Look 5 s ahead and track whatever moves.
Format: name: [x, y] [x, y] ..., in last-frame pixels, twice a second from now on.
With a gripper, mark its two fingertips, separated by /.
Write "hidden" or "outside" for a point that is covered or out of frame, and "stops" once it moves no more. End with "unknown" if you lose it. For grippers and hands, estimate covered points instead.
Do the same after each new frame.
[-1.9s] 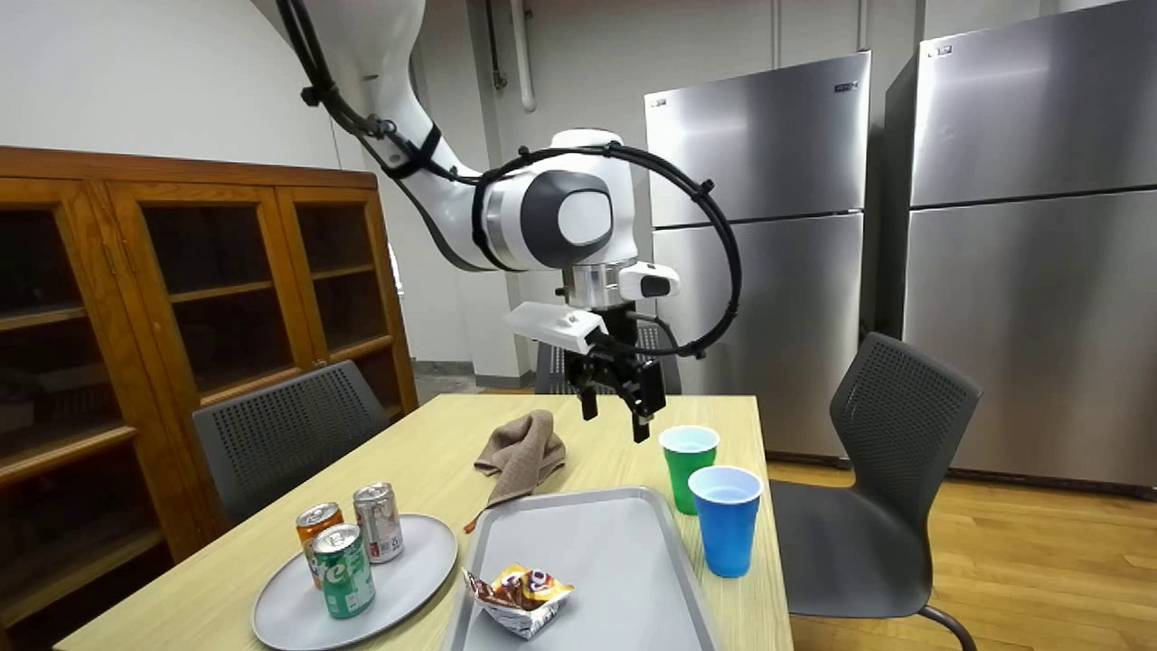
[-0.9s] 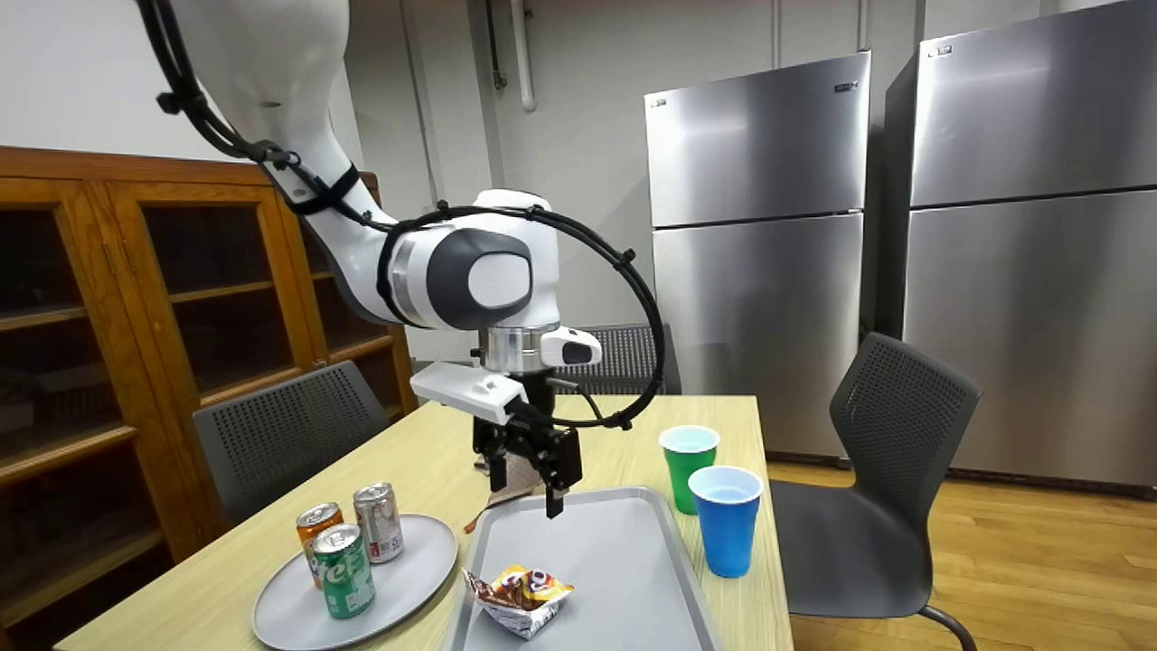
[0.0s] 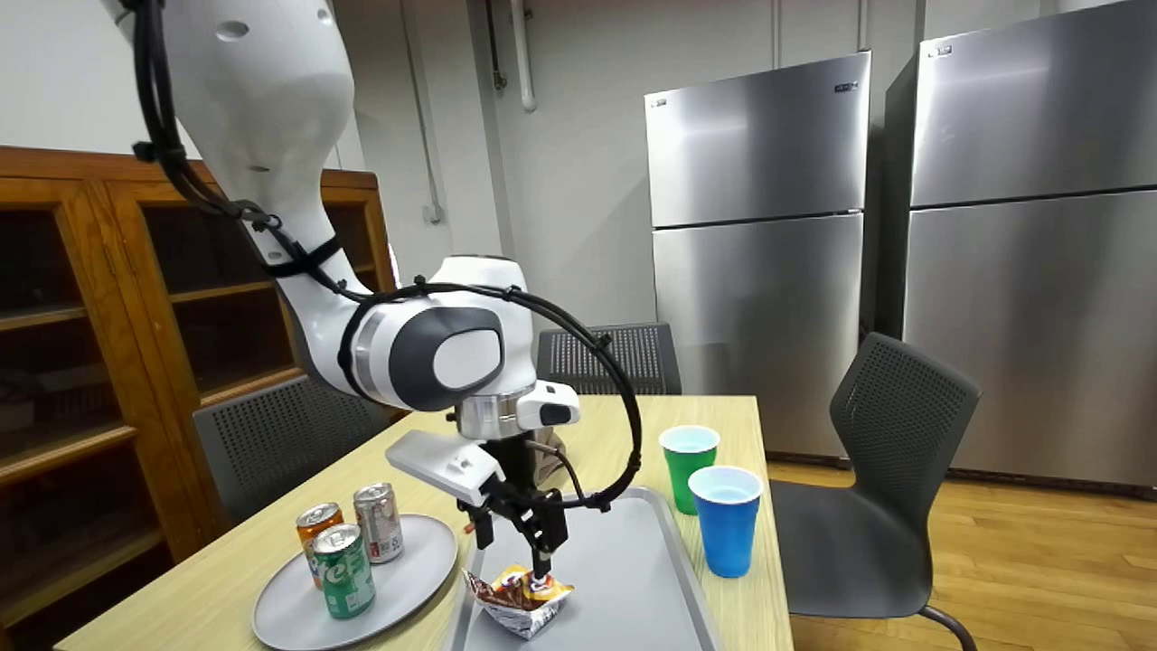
crumpled snack bag: [521, 600] [521, 600] [521, 600] [522, 601] [522, 599] [514, 567] [513, 519] [516, 490] [519, 468] [523, 459] [539, 455]
gripper: [542, 571]/[487, 547] [545, 590]/[489, 565] [549, 592]/[495, 568] [538, 593]/[515, 583] [524, 586]/[523, 585] [515, 554]/[515, 554] [513, 504]/[512, 503] [517, 468]/[517, 468] [517, 455]/[517, 455] [518, 449]/[518, 449] [538, 445]/[537, 444]

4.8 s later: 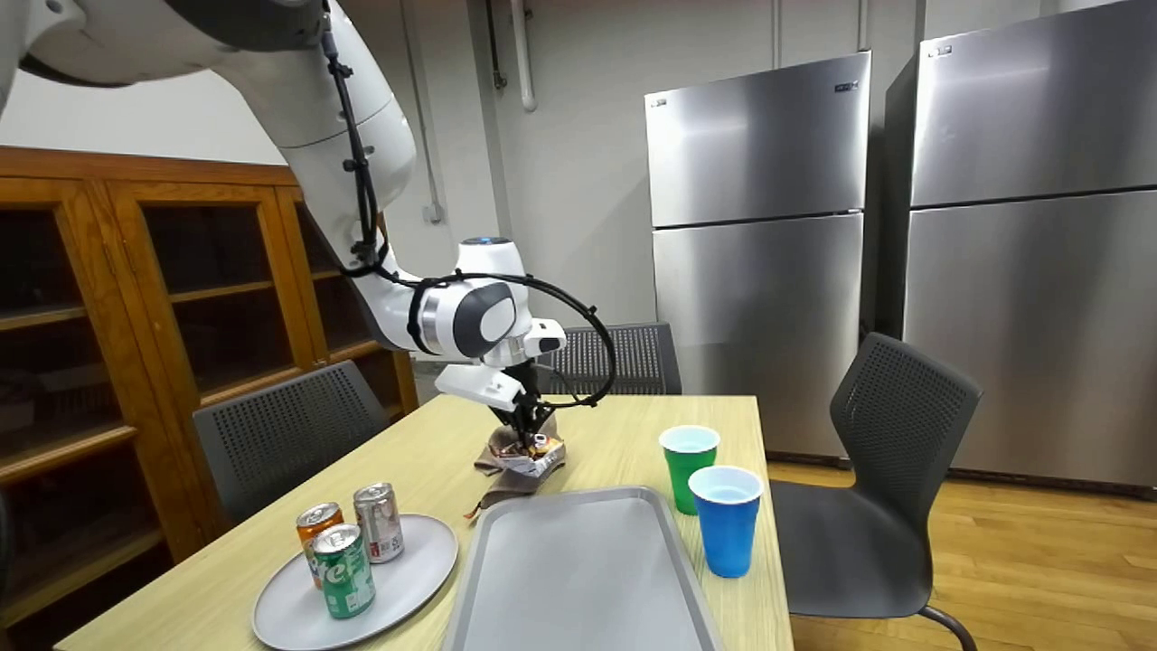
crumpled snack bag: [530, 454] [553, 456] [562, 458] [570, 461] stops
gripper: [528, 445]/[528, 445] [551, 446]/[551, 446] [566, 449]/[565, 449] [570, 451]/[568, 450] [578, 445]/[555, 438] [572, 423]/[535, 412] [541, 422]/[501, 410] [517, 430]/[471, 420] [494, 427]/[444, 418] [453, 431]/[399, 425] [413, 435]/[356, 431]

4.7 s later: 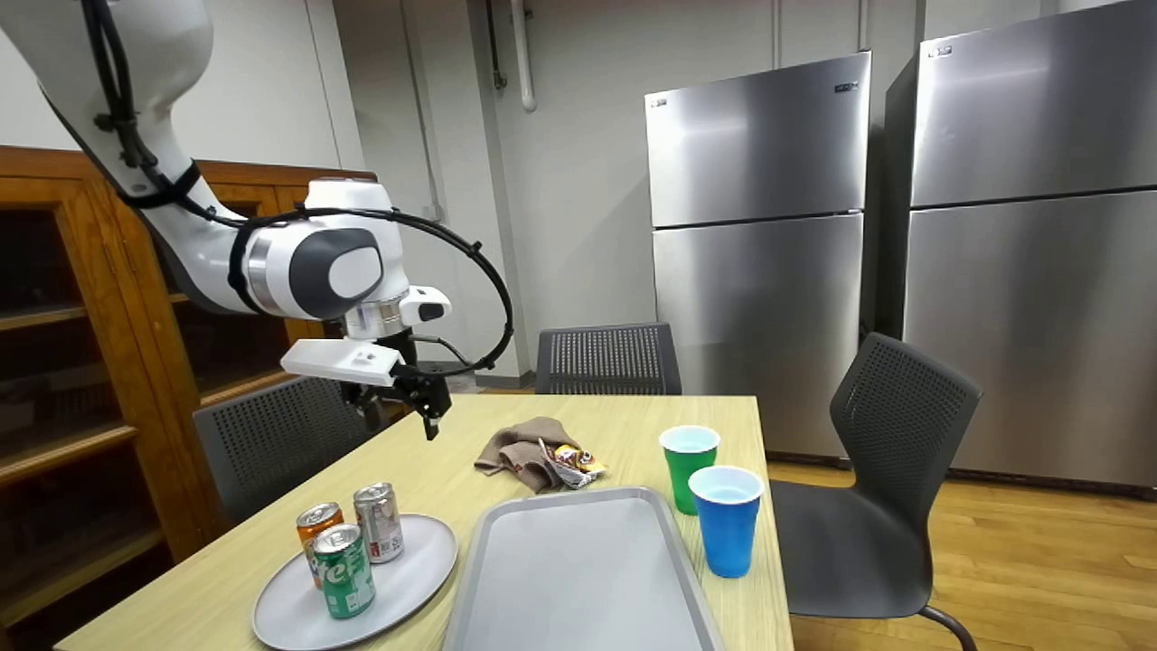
gripper: [432, 434]/[377, 429] [399, 437]/[342, 433] [390, 443]/[334, 439] [396, 462]/[342, 459] [403, 475]/[350, 472] [401, 480]/[349, 477] [403, 489]/[352, 487] [404, 493]/[353, 491] [405, 495]/[355, 492] [402, 499]/[351, 497] [394, 504]/[360, 503]

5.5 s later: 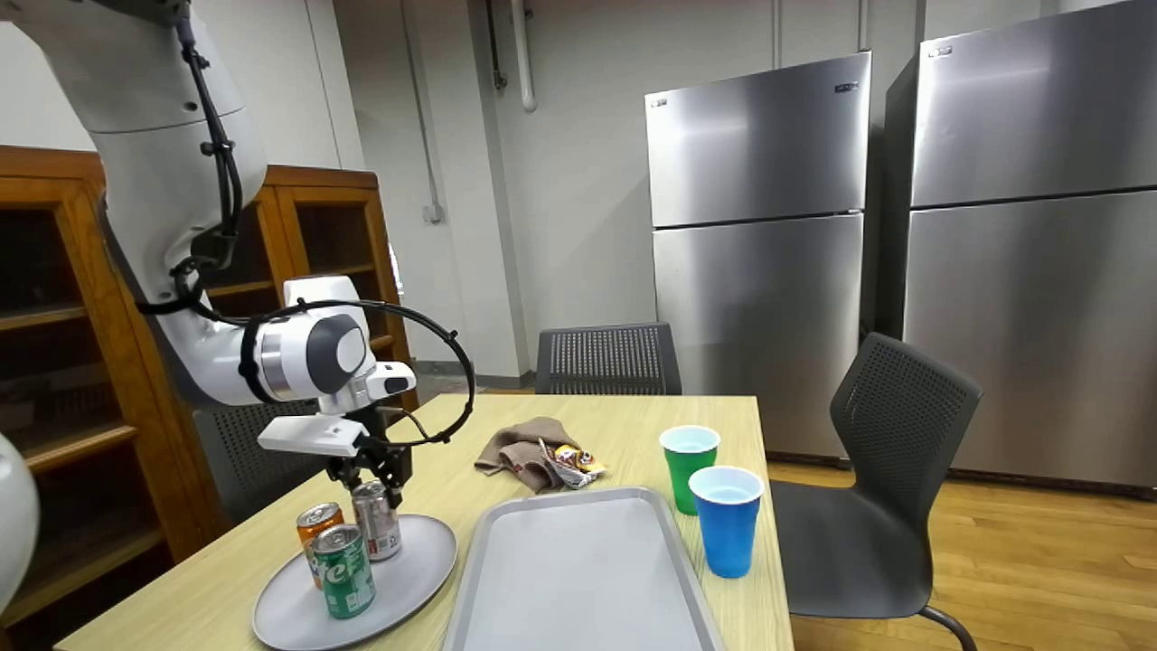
silver soda can: [376, 521] [389, 502] [418, 488] [461, 483] [503, 483] [543, 490] [577, 502] [594, 512] stops
gripper: [396, 502]/[362, 500] [406, 483]/[373, 480] [438, 473]/[406, 467] [480, 468]/[449, 460] [521, 470]/[491, 461] [562, 477]/[531, 466] [600, 489]/[570, 478] [614, 500]/[583, 489] [622, 475]/[576, 460] [602, 437]/[556, 424] [553, 422]/[505, 412]

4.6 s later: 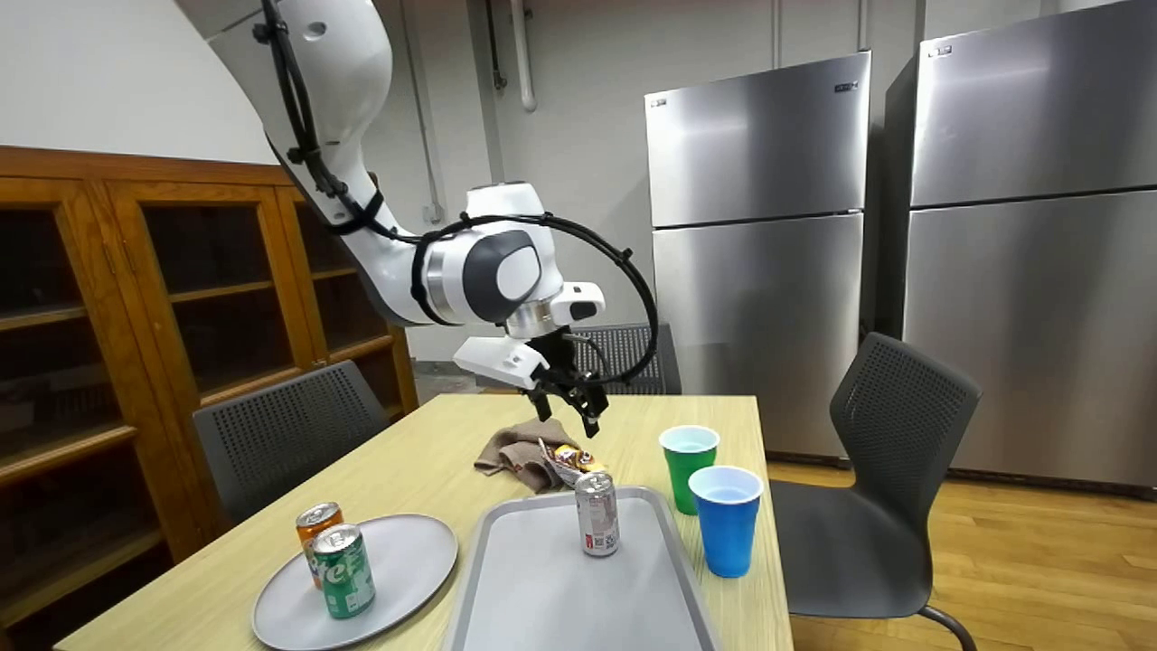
gripper: [594, 433]/[548, 420] [541, 421]/[493, 411] [479, 417]/[429, 411] [418, 420]/[365, 418] [361, 433]/[302, 434] [339, 463]/[276, 468] [342, 490]/[276, 496] [344, 507]/[278, 513] [349, 511]/[284, 519] [354, 517]/[291, 525] [356, 519]/[293, 527]

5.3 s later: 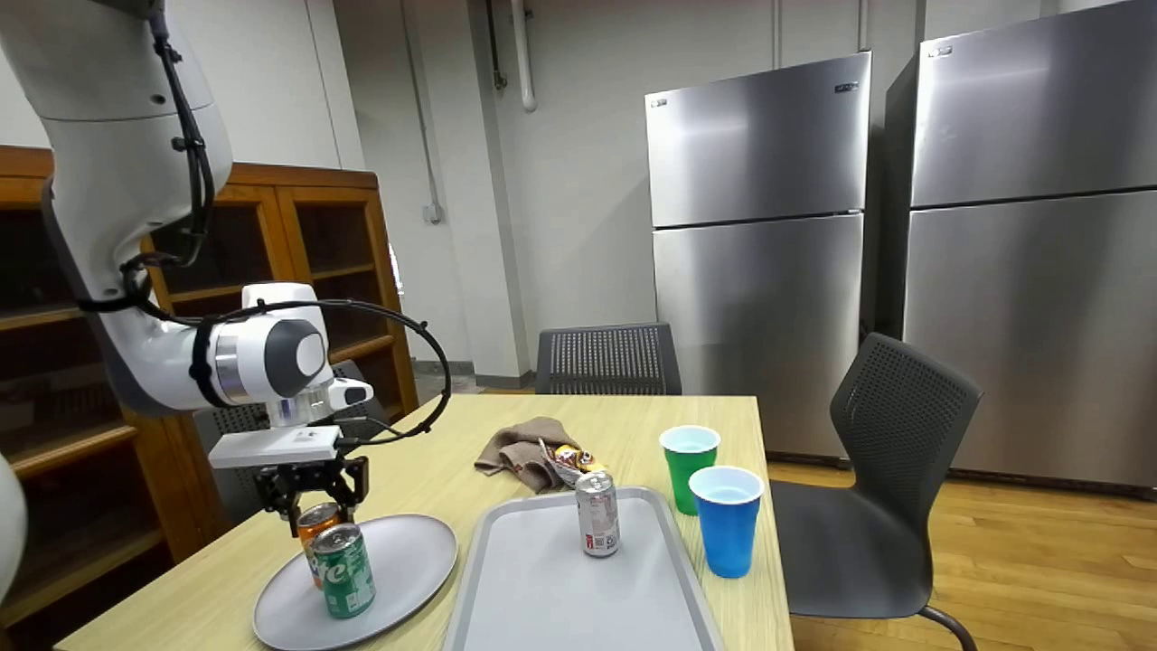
orange soda can: [325, 546] [325, 544] [345, 521] [366, 496] [395, 484] [430, 482] [464, 480] [486, 491] [502, 506] [508, 513] [510, 516]
gripper: [350, 524]/[300, 531] [347, 525]/[304, 531] [352, 504]/[311, 510] [377, 478]/[338, 483] [417, 464]/[379, 466] [454, 462]/[418, 462] [485, 465]/[450, 462] [504, 477]/[470, 473] [521, 495]/[487, 490] [527, 501]/[494, 495] [532, 497]/[494, 490]

